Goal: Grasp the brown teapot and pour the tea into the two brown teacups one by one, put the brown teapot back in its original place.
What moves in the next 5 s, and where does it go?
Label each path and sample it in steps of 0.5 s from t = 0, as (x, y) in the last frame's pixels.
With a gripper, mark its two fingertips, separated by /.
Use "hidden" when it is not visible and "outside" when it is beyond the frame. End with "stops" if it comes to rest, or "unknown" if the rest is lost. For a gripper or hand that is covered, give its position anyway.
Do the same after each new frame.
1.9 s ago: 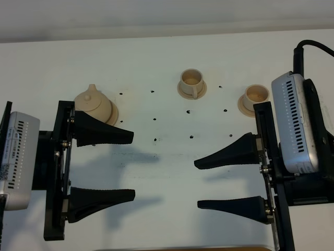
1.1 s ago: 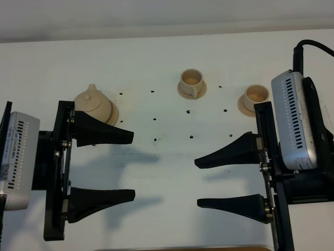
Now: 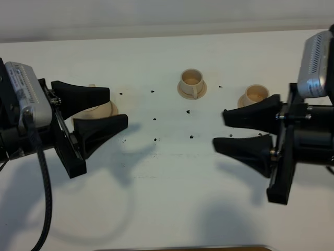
left gripper: (109, 95)/(127, 121) (87, 86)/(105, 98) (38, 81)/(58, 85) (29, 88)/(43, 90) (28, 99)/(38, 99) (40, 109)/(51, 110) (53, 114)/(65, 118) (66, 120)/(78, 125) (77, 125)/(90, 131) (92, 130)/(106, 137) (85, 128)/(102, 132)
right gripper: (223, 117)/(213, 144) (280, 91)/(266, 116) outside outside outside outside outside outside outside outside outside

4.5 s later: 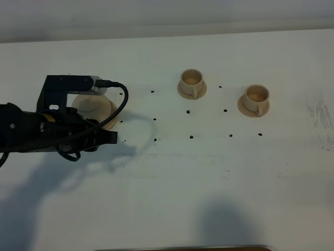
left gripper: (92, 131)/(107, 137) (85, 128)/(101, 132) (78, 126)/(96, 127) (74, 124)/(93, 124) (75, 124)/(95, 124) (76, 124)/(96, 124) (78, 123)/(97, 122) (81, 123)/(96, 122) (84, 124)/(94, 124) stops

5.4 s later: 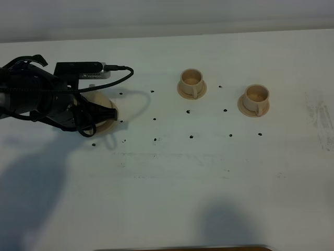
brown teapot: (92, 109) (92, 109) (92, 109) (96, 102) (102, 81) (107, 62) (130, 58) (150, 57) (155, 64) stops
left gripper: (85, 123)/(91, 123) (85, 123)/(91, 123) (85, 123)/(91, 123) (87, 115)/(93, 116) (90, 94)/(95, 96) (91, 75)/(97, 77) (112, 70)/(117, 73) (130, 67)/(135, 71) (134, 70)/(138, 74) (131, 67)/(134, 72) (133, 65)/(136, 71)

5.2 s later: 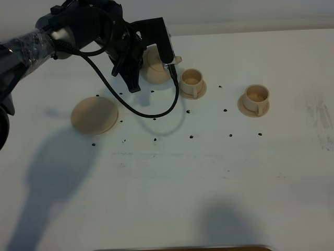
brown teapot: (155, 64) (154, 61) (158, 61) (162, 63) (162, 62) (162, 61) (163, 62) (164, 62) (164, 61) stops
left gripper: (134, 64)/(136, 70) (133, 60)/(135, 66) (136, 58)/(137, 64) (140, 60)/(141, 65) (140, 57)/(141, 63) (141, 55)/(141, 61) (144, 54)/(143, 60) (146, 53)/(144, 58) (147, 51)/(145, 56) (148, 49)/(146, 55) (149, 47)/(147, 53)

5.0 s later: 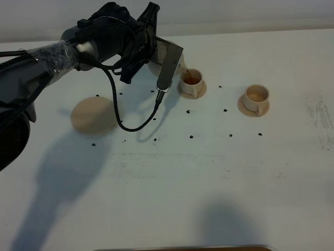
brown teapot: (165, 59) (167, 57) (168, 56) (167, 55) (167, 53) (169, 53) (169, 53) (168, 53) (168, 53) (167, 56) (168, 58)
left gripper: (149, 47)/(147, 53) (151, 46)/(149, 52) (152, 44)/(150, 50) (151, 43)/(149, 48) (152, 41)/(150, 47) (154, 41)/(152, 47) (154, 41)/(152, 47) (153, 41)/(151, 47) (152, 42)/(150, 48) (150, 45)/(148, 51) (150, 48)/(148, 54)

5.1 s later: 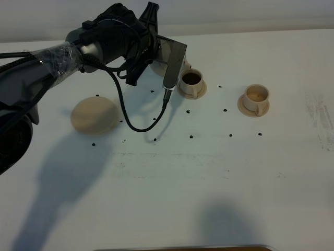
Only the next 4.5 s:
brown teapot: (168, 59) (172, 56) (164, 54) (165, 67) (165, 80) (166, 94) (179, 69) (197, 51) (222, 56) (231, 60)
left gripper: (150, 49)/(148, 54) (151, 53)/(151, 58) (144, 58)/(147, 63) (144, 72)/(148, 77) (145, 86)/(149, 91) (145, 100)/(149, 105) (158, 75)/(162, 79) (176, 55)/(179, 60) (200, 58)/(202, 63) (209, 60)/(211, 65)

